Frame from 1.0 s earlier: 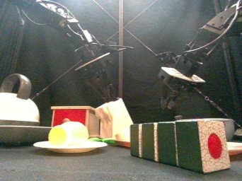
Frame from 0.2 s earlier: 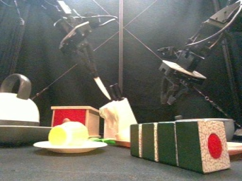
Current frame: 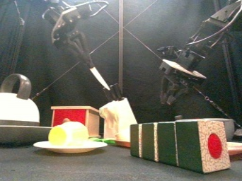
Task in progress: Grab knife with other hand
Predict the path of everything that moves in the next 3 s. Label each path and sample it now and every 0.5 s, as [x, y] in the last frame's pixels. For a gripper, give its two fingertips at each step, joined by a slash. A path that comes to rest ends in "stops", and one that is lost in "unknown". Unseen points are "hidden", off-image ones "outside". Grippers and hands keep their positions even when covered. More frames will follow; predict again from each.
white-bladed knife with black handle: [96, 73] [87, 58] [78, 48] [74, 53] [72, 57] stops
left gripper: [88, 65]/[92, 63] [76, 52]/[79, 48] [64, 44]/[67, 39] [60, 49]/[63, 44] [58, 51]/[61, 47] [58, 52]/[61, 47] [57, 53]/[61, 48]
right gripper: [163, 104]/[169, 104] [155, 88]/[162, 91] [142, 62]/[149, 70] [131, 39]/[138, 52] [120, 43]/[129, 57] [106, 47]/[114, 61] [93, 50]/[98, 63]

